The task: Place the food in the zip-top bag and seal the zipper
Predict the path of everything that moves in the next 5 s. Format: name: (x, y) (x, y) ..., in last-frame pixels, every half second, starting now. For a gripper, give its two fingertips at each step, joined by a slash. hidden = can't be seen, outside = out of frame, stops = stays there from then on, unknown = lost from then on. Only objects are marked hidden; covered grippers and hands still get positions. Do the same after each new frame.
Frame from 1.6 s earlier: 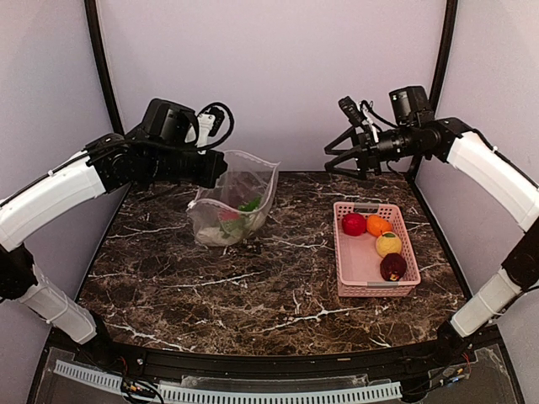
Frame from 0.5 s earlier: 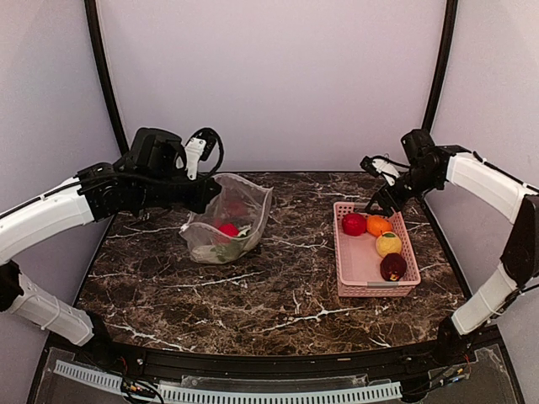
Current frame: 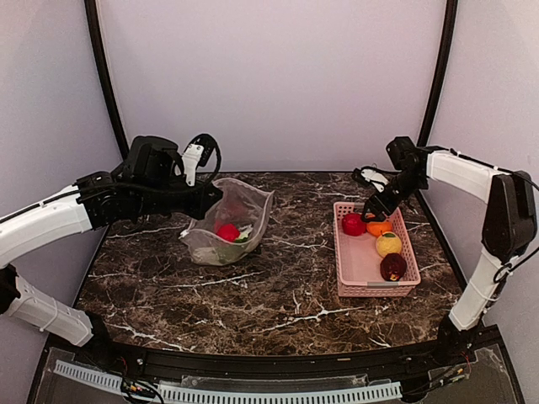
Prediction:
clear zip-top bag: (231, 223) (231, 223) (232, 224) (233, 224) (234, 225) (237, 225) (242, 223) (245, 222) (239, 222) (232, 223) (228, 226)
bright red apple: (354, 224) (352, 225) (350, 225) (348, 225) (348, 223) (351, 213) (341, 190) (301, 173) (262, 182) (241, 198) (234, 200)
robot's left gripper: (220, 194)/(221, 194) (221, 194)/(222, 194) (221, 194)/(222, 194) (223, 196)/(224, 197) (224, 198)/(225, 198) (228, 197)/(229, 198) (237, 199)/(238, 199) (239, 196)/(240, 196) (236, 191)/(237, 191) (228, 191)/(229, 191) (226, 190)/(227, 190)
robot's right gripper: (363, 219)/(374, 207) (357, 222)/(368, 211) (349, 226)/(360, 216) (346, 228)/(357, 217) (343, 229)/(355, 218) (348, 220)/(359, 209) (340, 193)/(349, 181) (306, 179)/(306, 163) (262, 189)/(265, 171) (244, 210)/(250, 184) (235, 218)/(238, 184)

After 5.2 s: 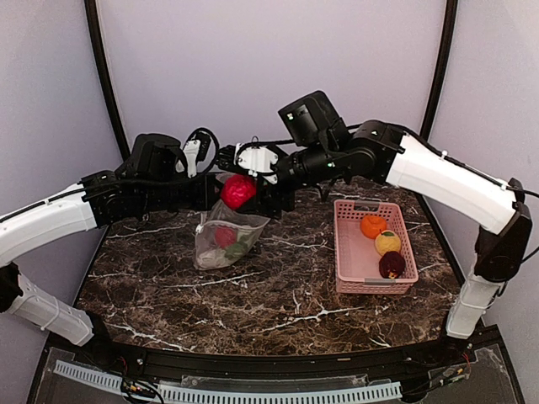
bright red apple: (239, 192) (232, 240) (235, 243) (236, 244) (236, 244) (235, 239) (230, 237) stops
robot's left gripper: (225, 189)/(226, 189) (225, 187)/(226, 187) (224, 191)/(225, 191) (221, 193)/(225, 193) (220, 194)/(223, 195) (218, 190)/(219, 190) (213, 175)/(214, 175) (212, 182)/(213, 182) (213, 179)/(214, 179) (214, 181)/(215, 181) (216, 183)/(217, 183)
robot's right gripper: (238, 211)/(242, 177) (231, 215)/(238, 173) (258, 238)/(250, 202) (257, 243)/(254, 231) (254, 231)/(254, 230) (260, 235)/(255, 210) (319, 168)/(320, 143) (366, 192)/(377, 181) (374, 216)/(387, 204) (381, 229)/(394, 215) (386, 249)/(396, 235)

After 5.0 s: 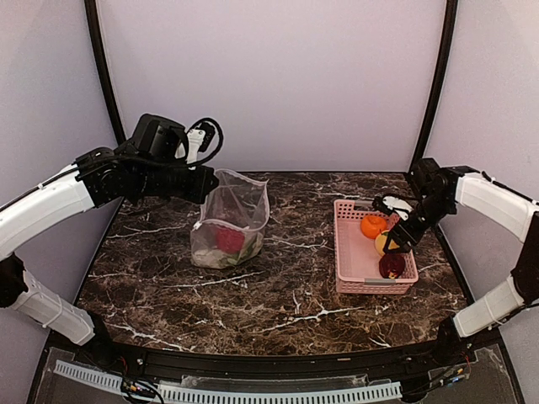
clear zip-top bag: (231, 221) (231, 221) (232, 221) (231, 221) (231, 223) (231, 225) (239, 223) (245, 227) (250, 230) stops
bright red apple: (230, 239) (230, 240) (230, 240) (230, 240) (230, 241) (230, 242) (232, 242) (245, 246) (255, 249) stops
dark red apple: (392, 265) (391, 264) (392, 266) (393, 268) (395, 268) (376, 228) (321, 172) (286, 178) (256, 198) (241, 259) (240, 259)
robot's left gripper: (216, 183)/(217, 183) (217, 184)/(218, 184) (219, 185)/(220, 185) (219, 185)/(220, 185) (219, 189)/(220, 189) (218, 189)/(219, 190) (230, 191)/(231, 191) (236, 179)/(237, 179) (235, 191)/(235, 191) stops
robot's right gripper: (386, 251)/(396, 237) (384, 265)/(396, 251) (384, 269)/(397, 253) (385, 275)/(399, 258) (387, 274)/(397, 260) (370, 221)/(377, 208) (321, 169)/(320, 153) (270, 167)/(267, 150) (256, 191)/(255, 173) (261, 203)/(255, 173) (266, 250)/(257, 228)

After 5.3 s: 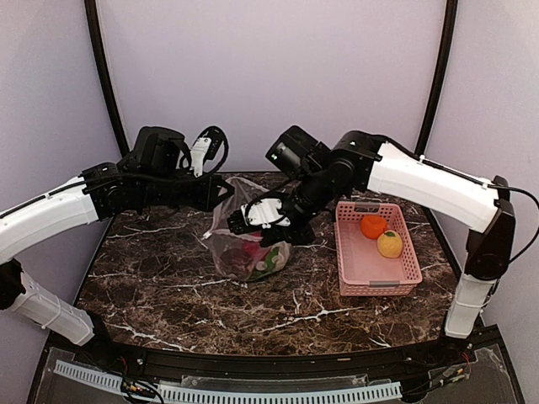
bright red apple: (257, 246) (262, 250) stops
yellow lemon: (390, 244) (390, 244) (390, 244) (390, 244) (390, 244) (390, 245) (390, 244) (389, 241) (379, 219) (345, 150) (302, 151)
robot's right gripper: (263, 245)/(263, 244) (255, 229)/(253, 221) (292, 201)/(284, 166) (354, 196)/(358, 174) (375, 220)/(386, 204) (385, 244)/(398, 226) (385, 249)/(397, 231) (385, 248)/(395, 233) (373, 226)/(383, 212) (341, 153)/(349, 139) (303, 148)/(302, 130)

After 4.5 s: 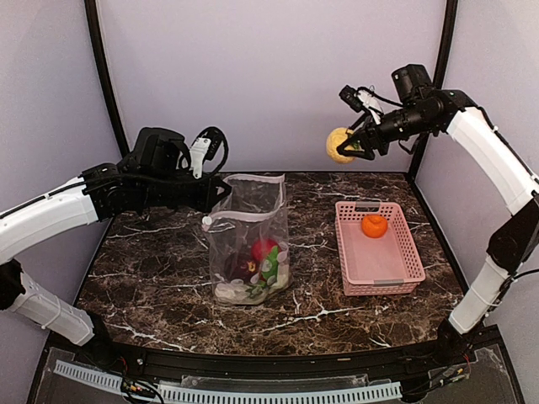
yellow lemon: (342, 146) (299, 151) (267, 161) (253, 197) (244, 234) stops
orange: (374, 226) (374, 226) (374, 226) (374, 226) (374, 226) (374, 226) (374, 226) (374, 226) (375, 225) (375, 225) (355, 203)
robot's right gripper: (339, 151)/(346, 137) (300, 148)/(300, 129) (266, 175)/(263, 154) (259, 186)/(258, 159) (276, 192)/(273, 155) (318, 216)/(319, 178) (360, 223)/(371, 198) (369, 233)/(384, 217) (367, 230)/(382, 217) (368, 230)/(381, 218) (363, 220)/(376, 208)

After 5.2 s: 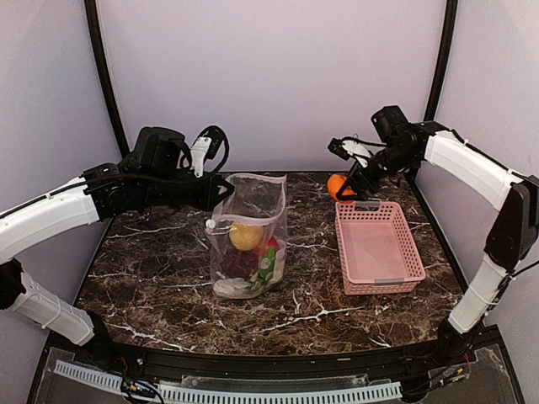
orange: (341, 188) (306, 151) (259, 179) (251, 225) (243, 268) (238, 271) (236, 268) (233, 265) (227, 259) stops
robot's left gripper: (231, 189)/(232, 189) (233, 190)/(234, 190) (232, 190)/(233, 191) (232, 190)/(233, 190) (231, 190)/(232, 190) (232, 190)/(233, 190) (237, 194)/(238, 194) (238, 186)/(247, 188) (192, 178)/(203, 188) (198, 204)/(209, 217) (210, 200)/(219, 209)
robot's right gripper: (339, 197)/(348, 181) (305, 162)/(306, 141) (261, 191)/(259, 167) (250, 207)/(248, 182) (255, 211)/(250, 178) (276, 238)/(264, 204) (250, 238)/(248, 224) (240, 220)/(240, 219) (249, 209)/(249, 208) stops

